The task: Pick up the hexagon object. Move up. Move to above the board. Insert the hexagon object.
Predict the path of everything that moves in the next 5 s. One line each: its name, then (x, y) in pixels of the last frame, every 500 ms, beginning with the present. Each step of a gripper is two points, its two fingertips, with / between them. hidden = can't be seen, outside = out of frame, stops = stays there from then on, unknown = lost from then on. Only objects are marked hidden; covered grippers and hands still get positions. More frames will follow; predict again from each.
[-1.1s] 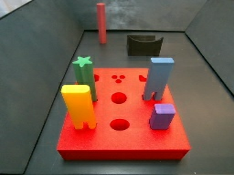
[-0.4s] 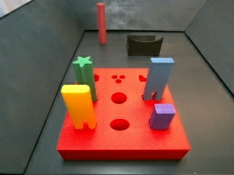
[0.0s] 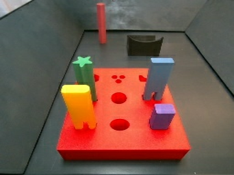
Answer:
red hexagonal peg: (102, 24) (102, 24) (102, 24) (102, 24) (102, 24) (102, 23) (102, 24) (102, 19) (102, 9) (103, 1) (103, 0)
gripper: (113, 1)/(90, 0) (113, 3)/(91, 2) (113, 7)/(91, 6) (114, 15)/(93, 14) (113, 16)/(93, 16) (108, 16)/(98, 16) (107, 17)/(98, 16) (108, 12)/(98, 12) (108, 0)/(98, 0) outside outside

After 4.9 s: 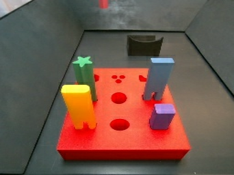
red hexagonal peg: (103, 0) hidden (100, 0) (103, 0) (109, 0) (93, 13) (92, 29) (91, 40) (86, 46) (86, 49) (87, 49)
gripper: outside outside outside outside outside outside (104, 19)/(86, 17) (102, 28)/(84, 27) (95, 36)/(78, 35) (96, 38)/(79, 39) (98, 39)/(81, 39)

